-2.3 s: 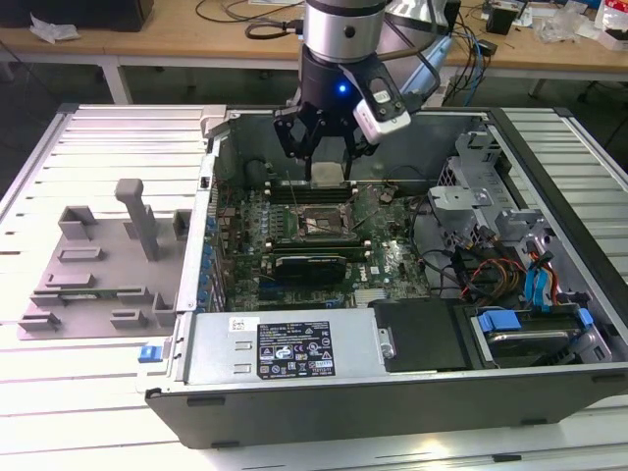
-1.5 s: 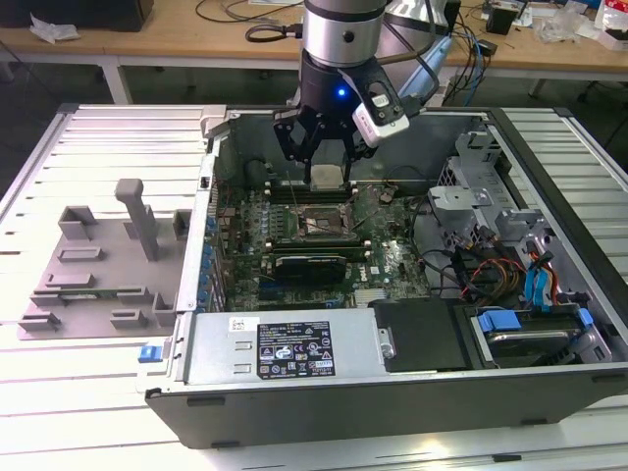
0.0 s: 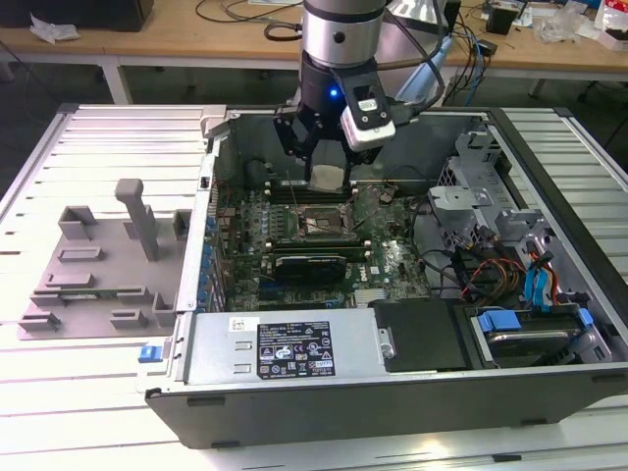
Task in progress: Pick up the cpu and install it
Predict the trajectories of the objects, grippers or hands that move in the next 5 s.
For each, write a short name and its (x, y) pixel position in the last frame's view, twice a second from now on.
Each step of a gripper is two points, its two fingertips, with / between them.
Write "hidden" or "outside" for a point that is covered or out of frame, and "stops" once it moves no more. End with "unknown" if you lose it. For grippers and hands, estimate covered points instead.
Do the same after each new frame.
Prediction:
gripper: (343, 183)/(311, 180) (344, 186)/(313, 179) (344, 188)/(315, 178) (344, 190)/(316, 177) (344, 191)/(318, 177) (343, 193)/(320, 176) (342, 195)/(322, 176) (340, 197)/(324, 176) (338, 198)/(326, 177) stops

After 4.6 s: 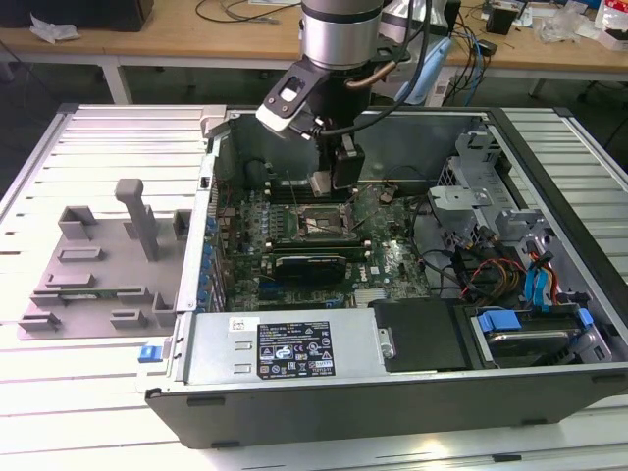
silver square CPU: (327, 183) (327, 186) (327, 188) (327, 191) (327, 193) (326, 196) (326, 199) (325, 204) (325, 206) stops
gripper: (336, 199)/(328, 177) (336, 202)/(328, 180) (336, 204)/(327, 182) (335, 207)/(327, 185) (335, 209)/(327, 187) (335, 211)/(326, 190) (334, 214)/(326, 192) (333, 218)/(326, 197) (332, 222)/(327, 200) stops

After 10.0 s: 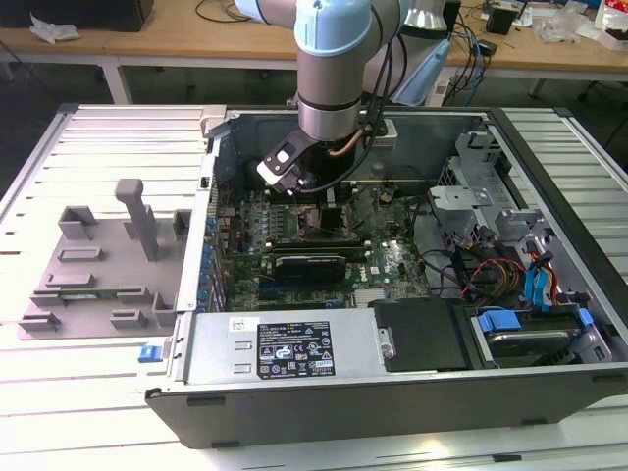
gripper: (327, 234)/(324, 214) (327, 235)/(324, 214) (327, 235)/(324, 214) (327, 235)/(324, 211) (327, 234)/(324, 210) (327, 233)/(324, 209) (328, 228)/(325, 204) (328, 227)/(325, 203) (327, 222)/(325, 211) stops

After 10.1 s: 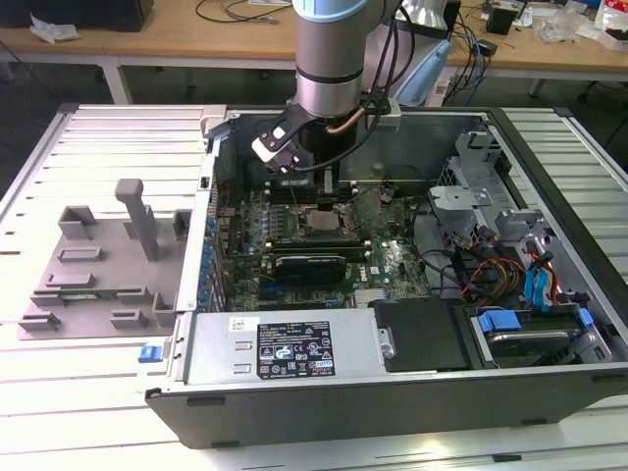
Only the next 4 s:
gripper: (325, 210)/(325, 210) (325, 210)/(325, 210) (325, 210)/(325, 210) (326, 204)/(326, 203) (328, 190)/(328, 189) (328, 180)/(328, 180) (332, 180)/(332, 180) (348, 179)/(348, 179) (373, 179)/(373, 179)

